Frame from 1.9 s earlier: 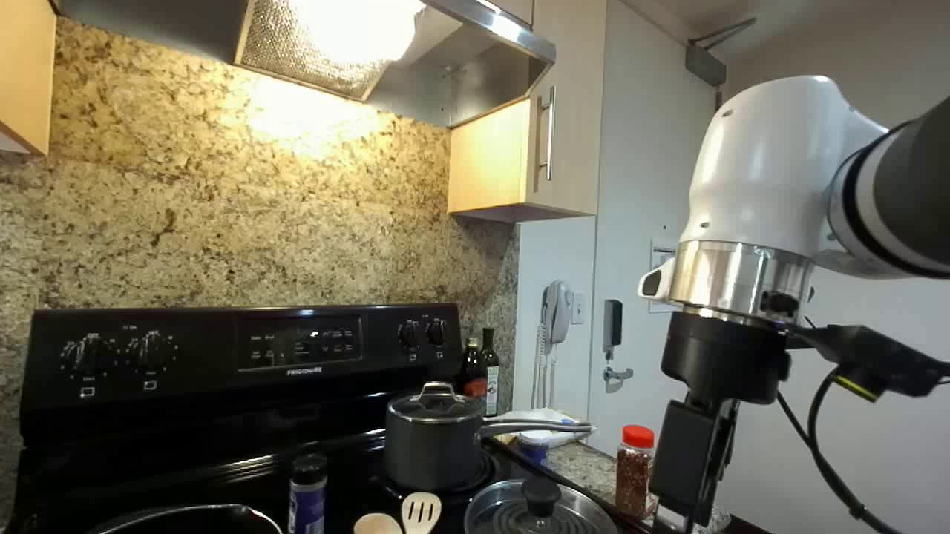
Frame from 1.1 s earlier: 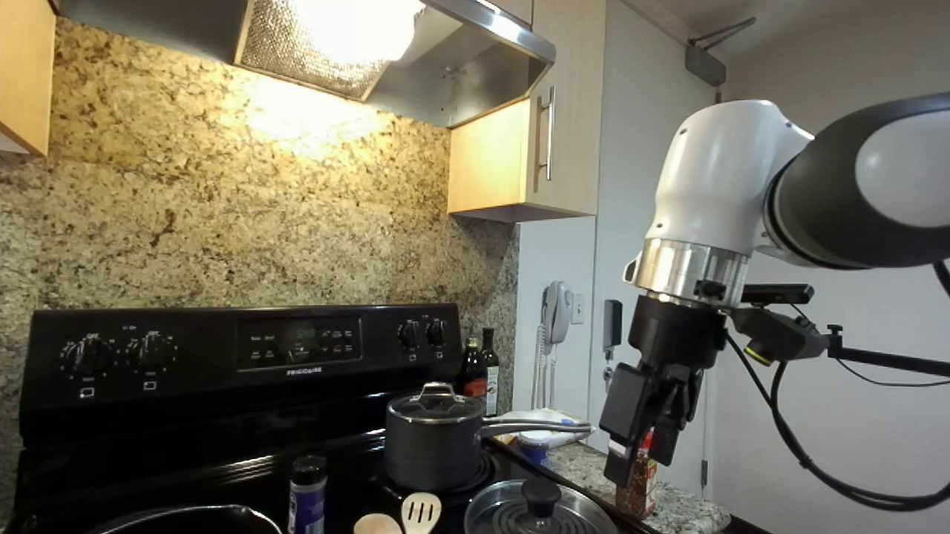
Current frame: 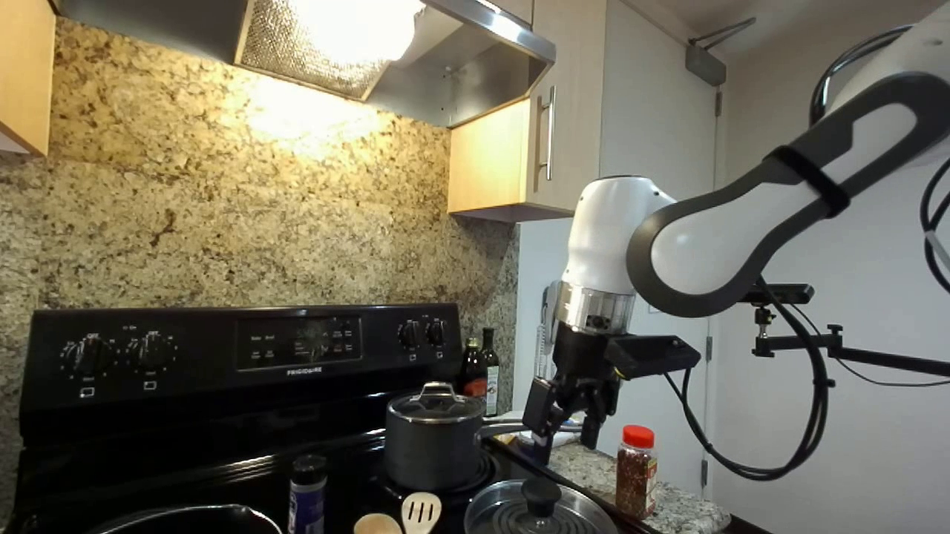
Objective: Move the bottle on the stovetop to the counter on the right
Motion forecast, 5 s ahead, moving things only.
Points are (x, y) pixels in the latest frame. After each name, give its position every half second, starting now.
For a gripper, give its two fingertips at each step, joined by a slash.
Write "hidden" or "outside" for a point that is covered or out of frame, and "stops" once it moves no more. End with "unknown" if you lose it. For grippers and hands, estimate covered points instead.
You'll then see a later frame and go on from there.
gripper: (586, 446)/(542, 461) (572, 453)/(529, 464) (571, 453)/(527, 465) (527, 449)/(485, 466) (451, 445)/(406, 468) (431, 445)/(385, 468) (395, 431)/(359, 456) (356, 447)/(324, 473) (334, 462)/(306, 493) (322, 466)/(300, 498) (316, 477)/(304, 496)

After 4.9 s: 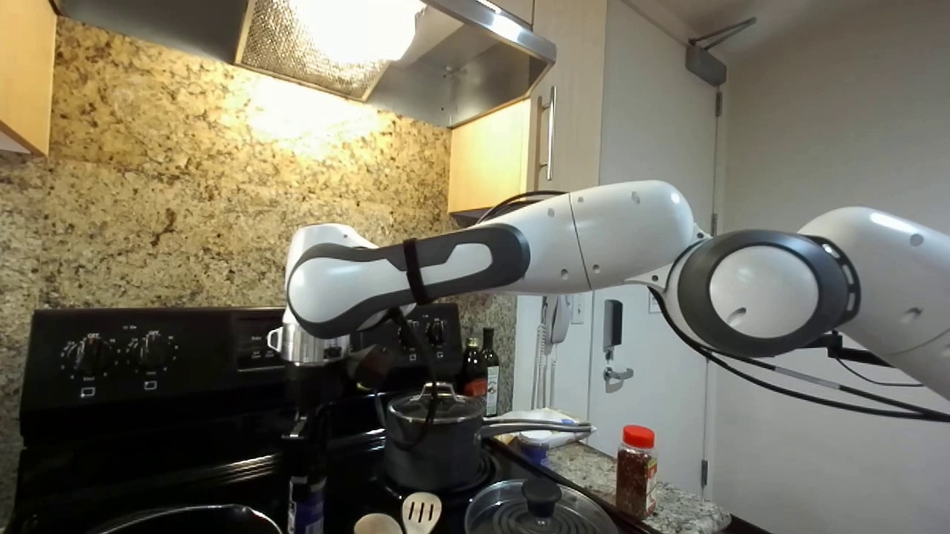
blue-labelled spice bottle with black cap: (307, 500) (314, 475) (334, 400) (353, 392) (384, 384) (414, 375) (445, 366) (486, 345) (494, 339) (535, 343) (547, 343)
gripper: (316, 478)/(303, 498) (323, 453)/(312, 469) (344, 383)/(330, 393) (367, 375)/(349, 381) (392, 360)/(375, 366) (403, 360)/(385, 366) (460, 349)/(439, 351) (502, 335)/(481, 333) (511, 323)/(489, 320) (551, 336)/(529, 332) (558, 336)/(536, 332)

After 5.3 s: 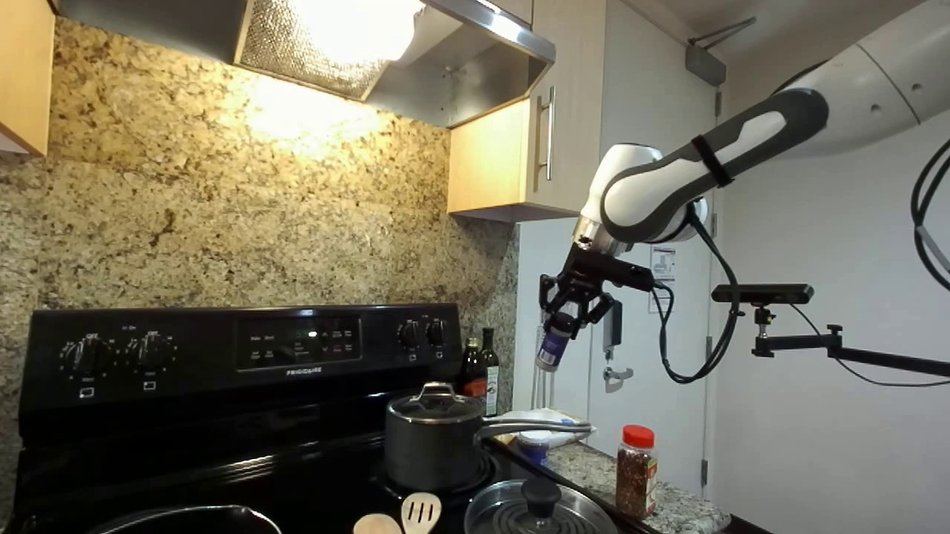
blue-labelled spice bottle with black cap: (554, 343) (595, 359) (619, 369) (630, 383) (643, 404) (652, 424) (661, 444) (654, 449) (653, 455) (658, 461) (659, 463)
gripper: (571, 337)/(548, 330) (629, 355)/(606, 347) (634, 364)/(611, 357) (645, 378)/(622, 369) (662, 402)/(638, 394) (671, 427)/(648, 420) (679, 441)/(656, 435) (665, 441)/(643, 434) (666, 447)/(644, 440) (670, 454)/(647, 446) (678, 450)/(637, 436)

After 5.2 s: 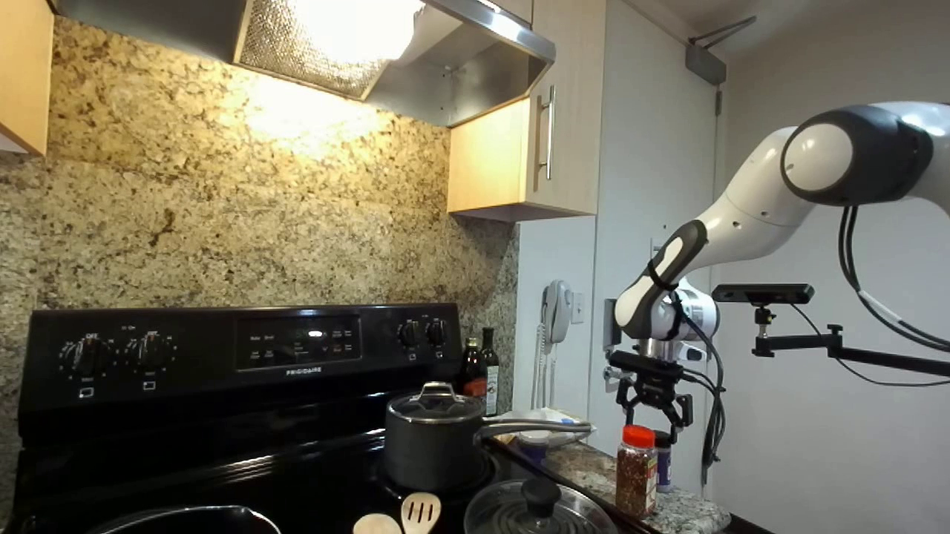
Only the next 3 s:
gripper: (671, 441)/(631, 427) (654, 382)/(616, 365) (632, 349)/(591, 333) (627, 349)/(576, 337) (652, 351)/(601, 342) (649, 338)/(601, 332) (635, 315)/(599, 317)

